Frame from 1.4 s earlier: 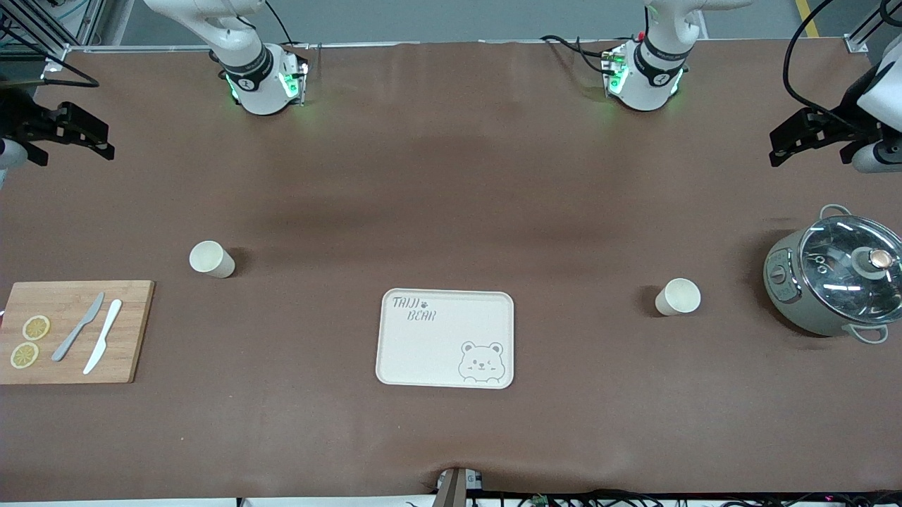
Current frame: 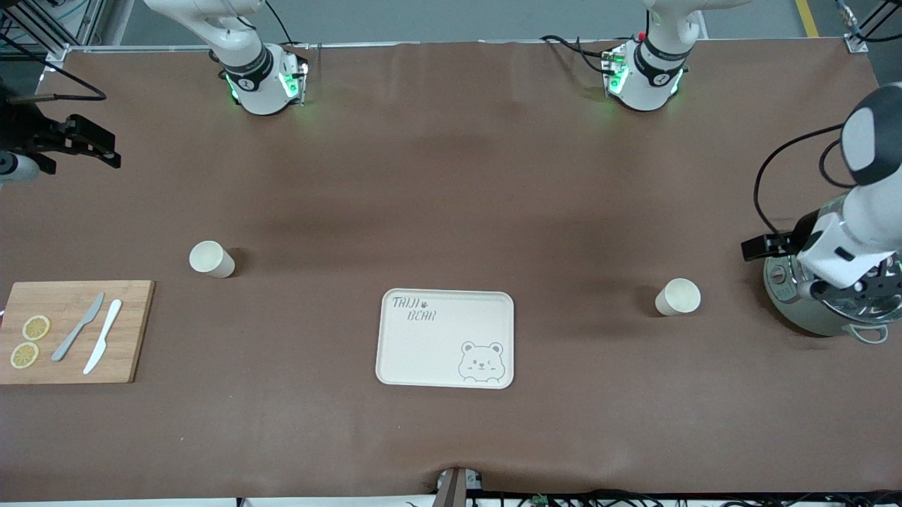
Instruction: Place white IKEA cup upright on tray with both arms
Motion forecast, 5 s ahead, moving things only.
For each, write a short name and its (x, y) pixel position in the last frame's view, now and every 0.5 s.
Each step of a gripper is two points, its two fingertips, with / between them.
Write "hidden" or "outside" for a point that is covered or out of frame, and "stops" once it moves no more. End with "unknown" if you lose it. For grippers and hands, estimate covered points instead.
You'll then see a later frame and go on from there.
white cup: (678, 297) (678, 297) (678, 297) (677, 297) (674, 296) (691, 305) (703, 310) (692, 309) (640, 302) (559, 300) (499, 314)
robot's left gripper: (748, 255)/(800, 250) (714, 291)/(759, 287) (702, 298)/(734, 295) (682, 299)/(705, 297) (685, 298)/(687, 298) (702, 308)/(703, 307) (725, 312)/(727, 312) (717, 313)/(719, 313) (655, 305)/(657, 304) (568, 300)/(570, 299) (508, 313)/(510, 312)
robot's right gripper: (59, 169)/(118, 163) (62, 177)/(120, 171) (102, 211)/(153, 206) (127, 230)/(174, 226) (159, 244)/(200, 244) (172, 248)/(210, 250) (170, 250)/(207, 254) (183, 252)/(207, 254) (198, 254)/(199, 254) (184, 251)/(185, 252) (187, 249)/(188, 249)

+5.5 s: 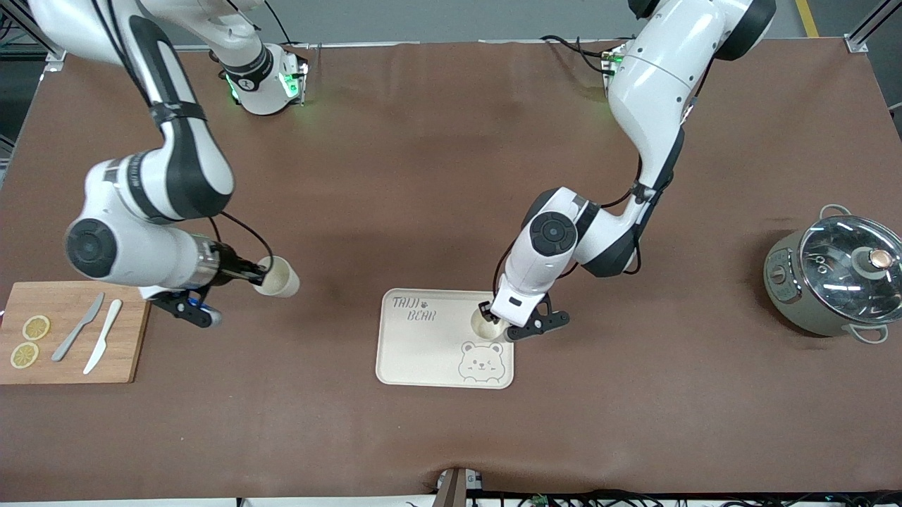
white cup: (276, 277) (342, 297) (395, 311) stops
robot's left gripper: (494, 320)/(507, 316) (495, 339)/(532, 326) (560, 335)/(602, 318) (586, 331)/(629, 312) (662, 319)/(704, 296) (759, 282)/(809, 263) (804, 225)/(864, 211) (786, 177)/(850, 166) (773, 145)/(838, 139) (772, 145)/(836, 141) (769, 148)/(833, 144)
robot's right gripper: (260, 269)/(261, 270) (338, 289)/(339, 289) (385, 302)/(386, 302) (394, 304)/(395, 305) (386, 300)/(404, 317) (350, 277)/(380, 305) (294, 243)/(329, 271) (192, 217)/(238, 233) (100, 202)/(153, 204) (82, 179)/(139, 175) (79, 185)/(138, 178)

